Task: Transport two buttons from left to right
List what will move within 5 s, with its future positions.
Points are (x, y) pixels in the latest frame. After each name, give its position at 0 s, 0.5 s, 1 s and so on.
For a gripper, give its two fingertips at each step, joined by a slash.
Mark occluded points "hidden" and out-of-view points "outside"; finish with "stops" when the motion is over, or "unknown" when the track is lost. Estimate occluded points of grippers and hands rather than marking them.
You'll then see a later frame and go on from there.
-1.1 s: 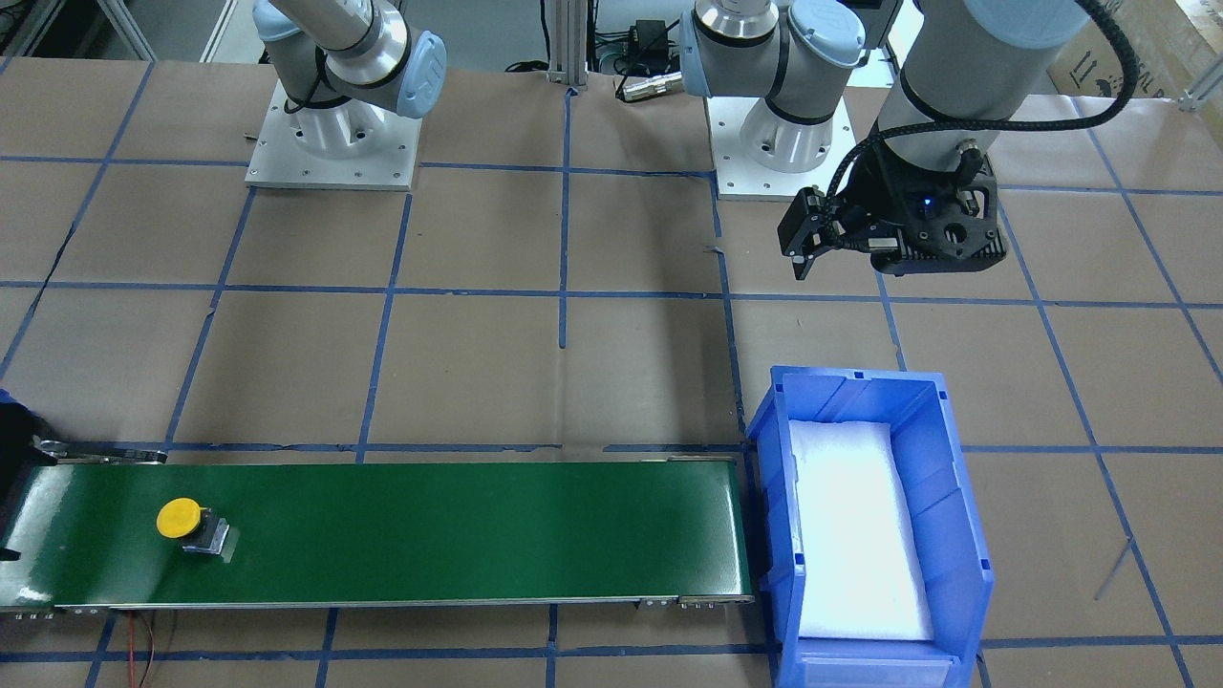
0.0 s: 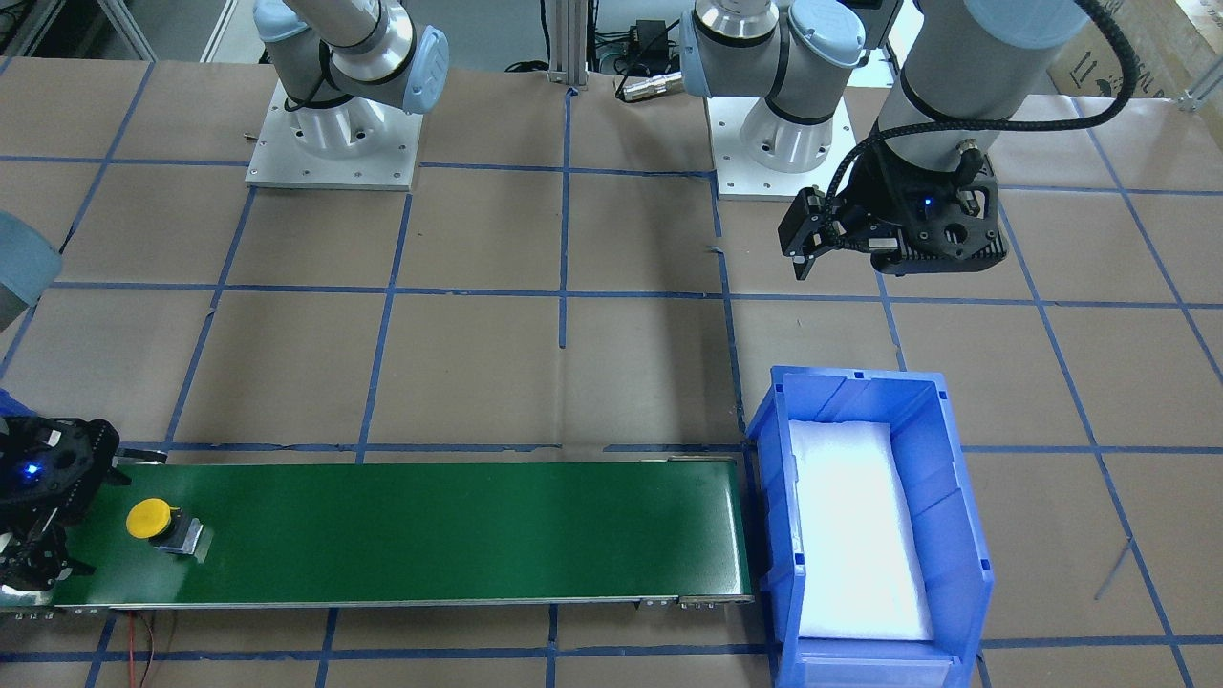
yellow push button: (166, 529) (154, 529) (142, 528) (131, 528) hidden hidden hidden hidden hidden hidden hidden
robot's right gripper: (124, 485)/(88, 566) (147, 488)/(114, 569) (150, 489)/(117, 570) (150, 491)/(118, 569) (137, 513)/(121, 554) (51, 501)/(34, 541) outside outside outside outside outside

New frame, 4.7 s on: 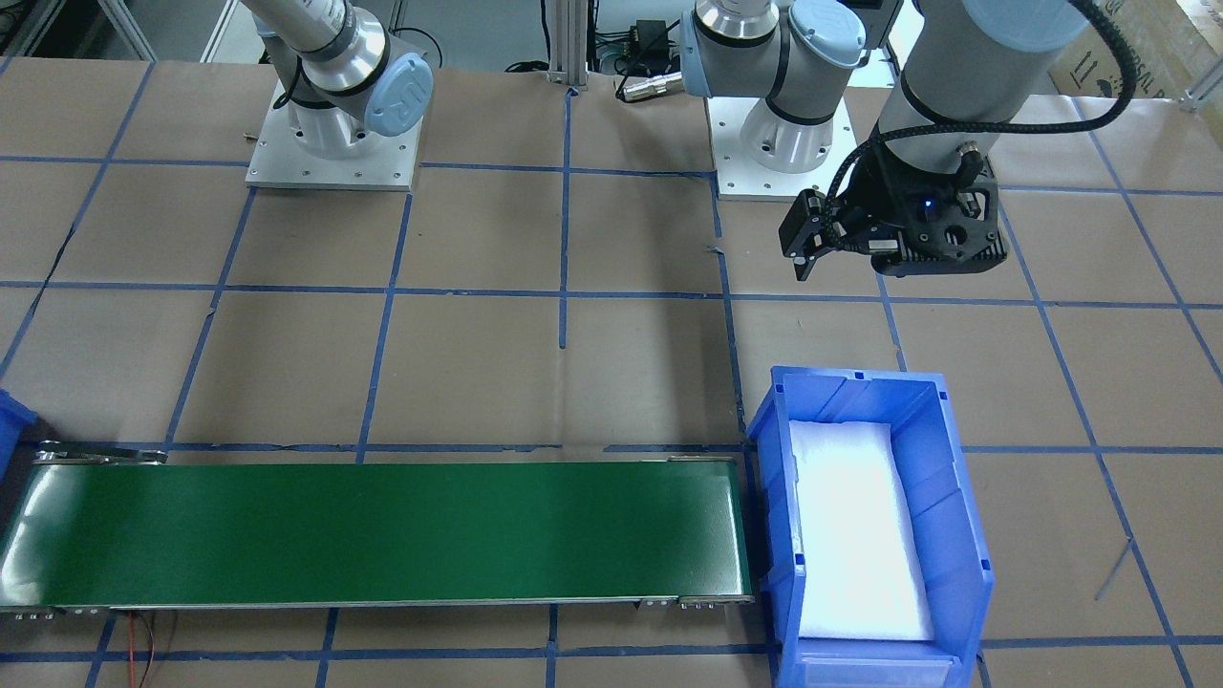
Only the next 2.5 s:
robot's right gripper: outside (11, 214)/outside (137, 216)/(51, 276) (306, 232)/(210, 269) (334, 256)/(230, 262) (325, 272)/(221, 276)

